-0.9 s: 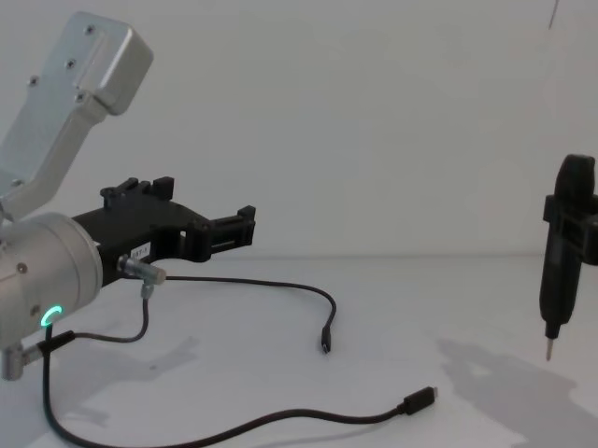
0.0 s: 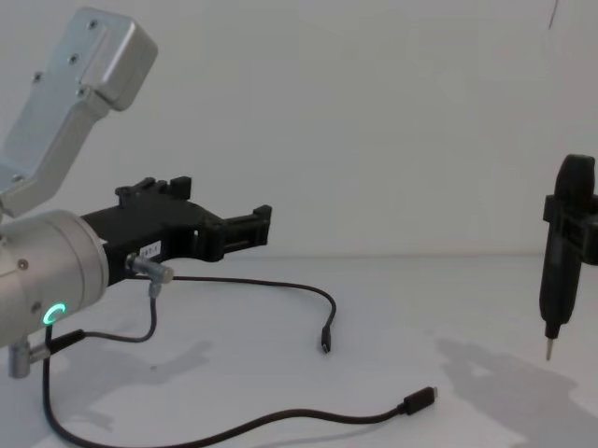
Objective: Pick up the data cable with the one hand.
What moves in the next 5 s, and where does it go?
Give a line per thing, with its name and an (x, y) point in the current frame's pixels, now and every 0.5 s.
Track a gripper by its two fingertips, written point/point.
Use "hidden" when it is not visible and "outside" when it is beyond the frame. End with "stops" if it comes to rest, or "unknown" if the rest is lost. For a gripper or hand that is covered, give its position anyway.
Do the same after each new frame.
black data cable: (210, 359) (210, 359) (210, 359) (210, 359) (210, 359) (210, 359) (211, 358) (213, 350) (217, 337) (220, 331) (221, 328)
black test pen screwdriver: (564, 248) (564, 248) (564, 248) (564, 248) (564, 248) (564, 248) (564, 248) (564, 248) (559, 242) (534, 214) (501, 195)
left gripper: (183, 187)/(263, 218) (221, 202)/(297, 232) (248, 254)/(313, 290) (253, 334)/(305, 381) (266, 387)/(311, 441) (287, 399)/(325, 443) (297, 403)/(316, 427) (303, 381)/(308, 391) (310, 342)/(315, 352) (314, 325)/(318, 336) (315, 320)/(320, 330)
right gripper: (546, 208)/(561, 217) (546, 208)/(561, 217) (546, 208)/(561, 217) (546, 208)/(561, 217) (546, 208)/(561, 217) (546, 208)/(561, 217) (546, 208)/(561, 217) (546, 208)/(561, 217) (541, 202)/(556, 211) (519, 173)/(531, 180) (489, 151)/(500, 157)

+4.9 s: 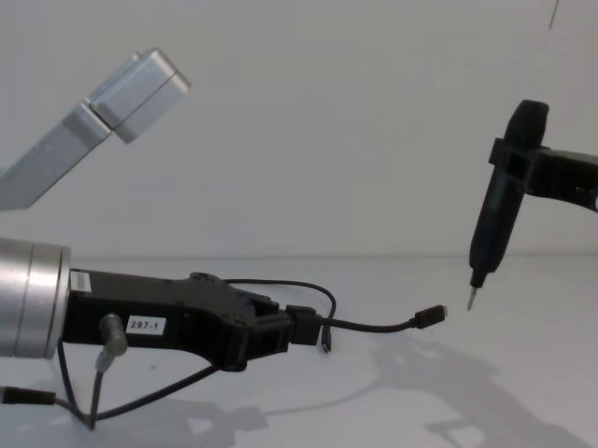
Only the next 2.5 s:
black data cable: (221, 329) (221, 328) (217, 327) (213, 326) (204, 329) (206, 328)
black test pen screwdriver: (505, 195) (485, 195) (476, 194) (469, 192) stops
left gripper: (315, 320)/(320, 330) (315, 318)/(320, 329) (309, 316)/(314, 326) (301, 316)/(306, 326) (290, 323)/(295, 332) (295, 323)/(300, 331)
right gripper: (492, 151)/(504, 157) (474, 150)/(485, 156) (465, 149)/(476, 154) (458, 147)/(469, 153) stops

